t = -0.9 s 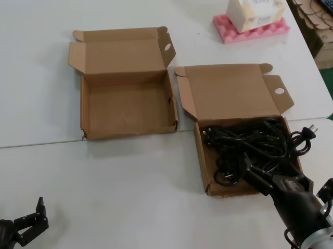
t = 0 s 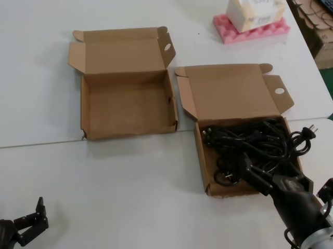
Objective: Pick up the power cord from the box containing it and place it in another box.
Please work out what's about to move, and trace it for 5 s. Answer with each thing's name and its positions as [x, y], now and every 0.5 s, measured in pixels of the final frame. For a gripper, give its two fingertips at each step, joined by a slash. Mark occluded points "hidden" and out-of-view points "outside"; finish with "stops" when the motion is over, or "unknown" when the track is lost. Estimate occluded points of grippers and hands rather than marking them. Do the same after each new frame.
bundled black power cord: [248, 144] [248, 144] [248, 144] [248, 144] [248, 144] [249, 144] [248, 145] [247, 149] [243, 154] [229, 144] [177, 106]
robot's left gripper: outside/[57, 188] outside/[57, 188] outside/[57, 188] [2, 187]/[55, 186] [14, 183]/[46, 182] [22, 181]/[39, 180] [28, 180]/[34, 180] stops
robot's right gripper: [246, 156]/[290, 164] [246, 156]/[290, 164] [247, 146]/[294, 149] [246, 135]/[295, 124] [206, 158]/[245, 131] [206, 146]/[234, 119] [202, 139]/[220, 116] [222, 142]/[228, 135] [219, 141]/[221, 137] [212, 126]/[215, 123] [139, 77]/[142, 74]

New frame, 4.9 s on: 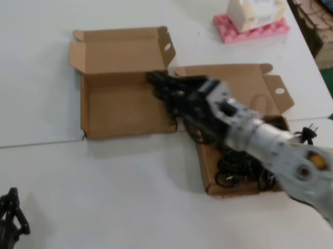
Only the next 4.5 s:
bundled black power cord: [180, 107] [162, 102] [145, 97] [133, 104] [130, 110] stops
robot's left gripper: [29, 180]/[34, 180] [29, 180]/[34, 180] [29, 180]/[34, 180] [29, 180]/[34, 180] [29, 180]/[34, 180] [29, 180]/[34, 180] [27, 180]/[35, 180] [22, 181]/[40, 180] [9, 184]/[50, 183] outside/[56, 187]
robot's right gripper: [157, 80]/[160, 77] [104, 68]/[104, 64] [115, 76]/[115, 72] [117, 86]/[117, 75] [123, 17]/outside [134, 10]/outside [144, 54]/[191, 15] [162, 84]/[213, 60] [188, 112]/[238, 101] [221, 139]/[268, 141]

